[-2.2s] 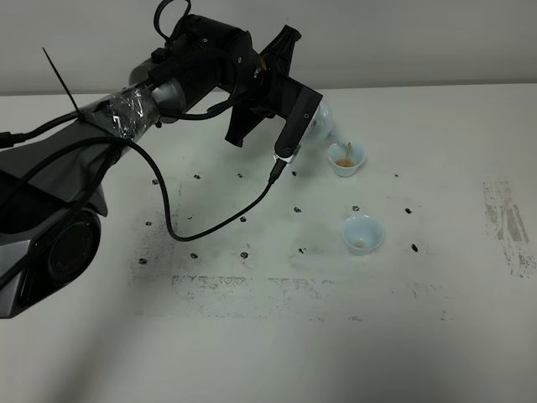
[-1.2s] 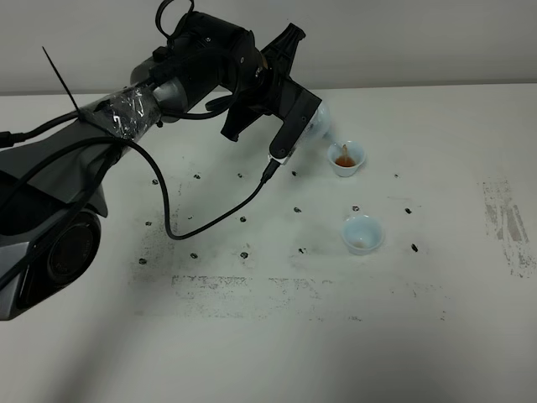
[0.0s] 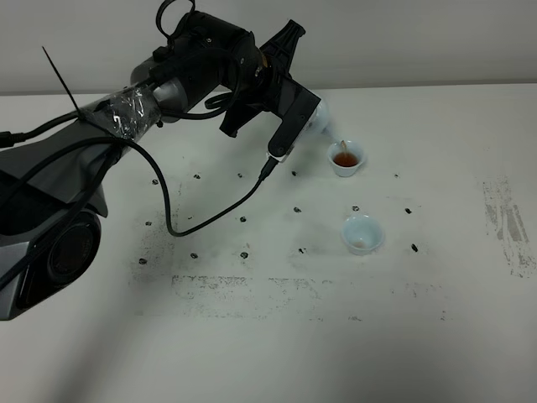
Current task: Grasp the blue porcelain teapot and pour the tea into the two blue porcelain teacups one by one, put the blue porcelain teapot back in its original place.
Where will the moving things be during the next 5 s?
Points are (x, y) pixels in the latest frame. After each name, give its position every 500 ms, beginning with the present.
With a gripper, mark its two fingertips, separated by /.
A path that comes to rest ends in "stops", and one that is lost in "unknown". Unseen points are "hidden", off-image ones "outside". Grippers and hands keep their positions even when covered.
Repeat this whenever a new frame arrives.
blue porcelain teapot: (307, 114) (307, 114) (307, 114) (306, 116) (305, 118) (289, 118) (276, 129) (275, 148) (277, 155) (303, 162) (318, 168)
black robot gripper: (278, 102)/(283, 95) (278, 102)/(283, 95) (278, 102)/(283, 95) (277, 103)/(282, 96) (272, 114)/(275, 106) (258, 118)/(259, 109) (245, 131)/(245, 122) (246, 154)/(245, 145) (249, 161)/(248, 151) (271, 162)/(272, 153) (285, 164)/(287, 155)

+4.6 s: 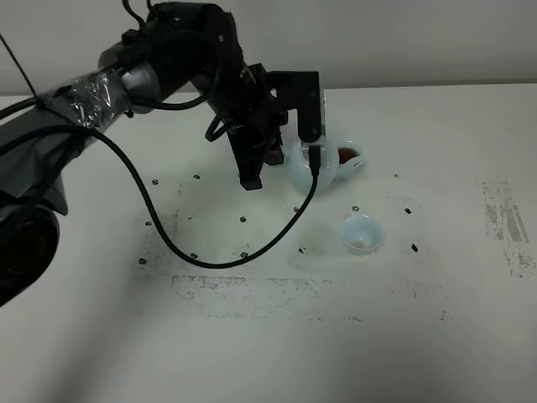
blue porcelain teapot: (314, 165) (320, 170) (326, 174) (326, 181) (322, 185) (321, 181) (324, 180) stops
black robot gripper: (280, 163)/(281, 154) (287, 164)/(289, 155) (294, 165)/(296, 156) (294, 168)/(298, 160) (291, 169)/(296, 162) (292, 164)/(297, 156) (295, 161)/(301, 154) stops

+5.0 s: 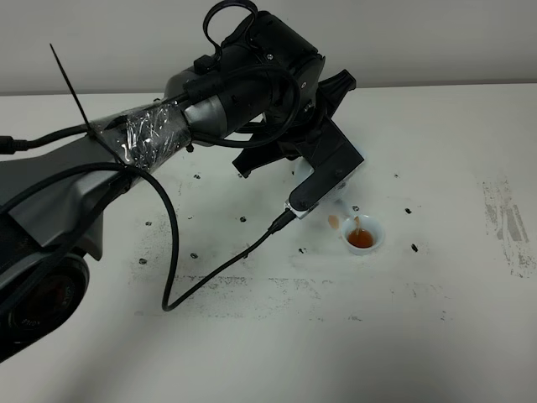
blue porcelain teapot: (322, 176) (322, 176) (322, 176) (322, 176) (322, 176) (324, 174) (328, 169) (318, 183) (305, 201) (310, 190) (308, 184)
black robot gripper: (294, 158)/(300, 151) (294, 158)/(300, 151) (294, 158)/(300, 151) (294, 158)/(300, 151) (294, 158)/(300, 151) (295, 159)/(300, 151) (295, 160)/(299, 152) (286, 180)/(288, 171) (274, 203)/(274, 194) (278, 193)/(277, 183) (275, 190)/(274, 180)

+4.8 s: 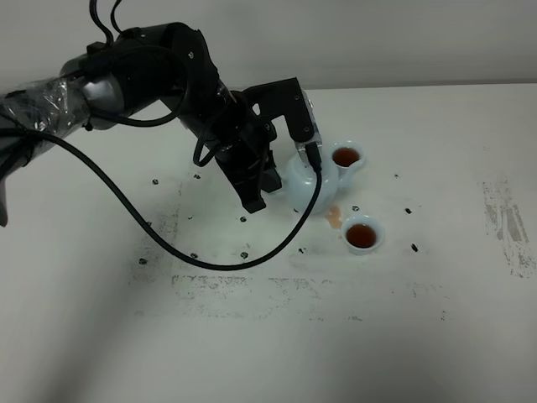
blue porcelain teapot: (311, 182) (301, 188) (293, 193) (258, 215) (228, 223) (236, 233) (239, 236) (240, 237) stops
black robot gripper: (279, 188)/(278, 178) (266, 194)/(265, 184) (257, 199)/(256, 189) (223, 225)/(221, 215) (195, 236)/(193, 226) (202, 243)/(201, 233) (205, 246)/(204, 236) (207, 248)/(206, 238) (209, 250)/(207, 239) (211, 252)/(209, 240) (215, 262)/(206, 230)

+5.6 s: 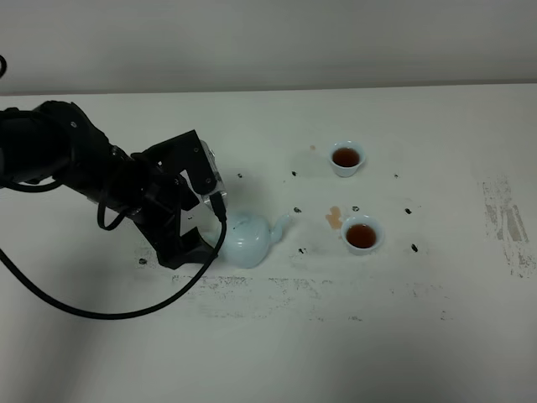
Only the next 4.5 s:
black robot gripper: (213, 257)/(196, 204) (201, 188)/(167, 147) (158, 157)/(143, 130) (92, 153)/(89, 126) (34, 160)/(36, 128) outside outside outside outside outside

